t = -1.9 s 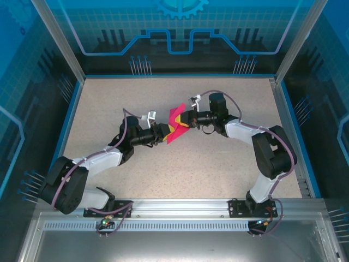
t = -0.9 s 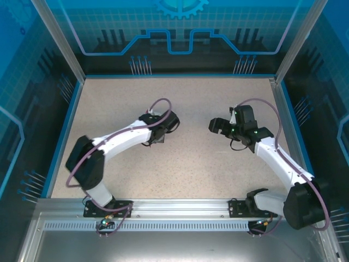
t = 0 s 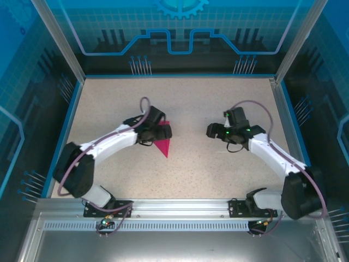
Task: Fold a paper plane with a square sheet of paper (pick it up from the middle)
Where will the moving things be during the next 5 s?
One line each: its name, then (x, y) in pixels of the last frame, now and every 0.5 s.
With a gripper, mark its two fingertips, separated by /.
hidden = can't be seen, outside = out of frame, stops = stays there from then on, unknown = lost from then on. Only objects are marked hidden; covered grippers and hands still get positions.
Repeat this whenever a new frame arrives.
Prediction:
pink folded paper: (161, 136) (162, 137) (162, 137) (165, 138) (167, 140) (170, 142) stops
robot's left gripper: (152, 137)/(168, 134) (130, 146)/(143, 134) (127, 145)/(139, 133) (128, 146)/(140, 134) (130, 147)/(142, 134) (132, 150)/(143, 137) (136, 149)/(148, 137) (144, 153)/(155, 141) (154, 154)/(163, 145) (164, 153)/(168, 148) (167, 148)/(170, 144)
robot's right gripper: (209, 132)/(224, 136) (155, 140)/(163, 139) (152, 149)/(159, 146) (156, 154)/(162, 151) (170, 151)/(176, 147) (166, 150)/(171, 148) (165, 147)/(170, 145) (172, 143)/(177, 142) stops

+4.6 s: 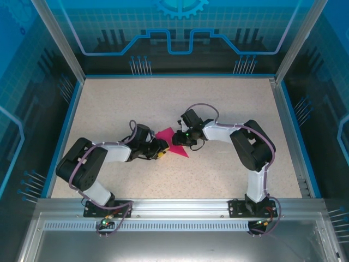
robot's left gripper: (165, 152)/(169, 148) (167, 147)/(169, 145) (166, 148)/(167, 148) (166, 146)/(167, 145) (166, 147)/(166, 147) (166, 147)/(166, 147) (166, 148)/(167, 146) (152, 142)/(156, 136) (152, 144)/(156, 139) (158, 145)/(161, 141) (160, 146)/(163, 143)
robot's right gripper: (174, 143)/(179, 144) (174, 143)/(179, 144) (175, 141)/(185, 138) (171, 154)/(177, 144) (169, 155)/(174, 148) (169, 152)/(173, 146) (169, 149)/(170, 148) (170, 149)/(170, 149) (168, 151)/(169, 150) stops

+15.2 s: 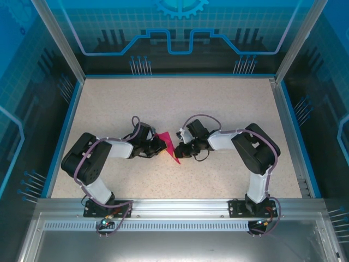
robot's left gripper: (165, 149)/(166, 148) (165, 149)/(166, 148) (165, 149)/(166, 148) (168, 145)/(170, 143) (169, 150)/(171, 149) (171, 153)/(172, 152) stops

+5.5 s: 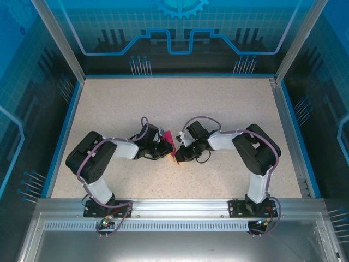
robot's left gripper: (172, 152)/(173, 151) (172, 152)/(173, 151) (172, 152)/(173, 151) (172, 152)/(173, 151) (172, 152)/(173, 151) (172, 152)/(173, 151) (165, 137)/(168, 136) (166, 141)/(168, 140) (166, 143)/(168, 142) (165, 141)/(166, 140) (164, 137)/(166, 136)
robot's right gripper: (175, 161)/(176, 161) (180, 167)/(181, 167) (175, 157)/(177, 157) stops

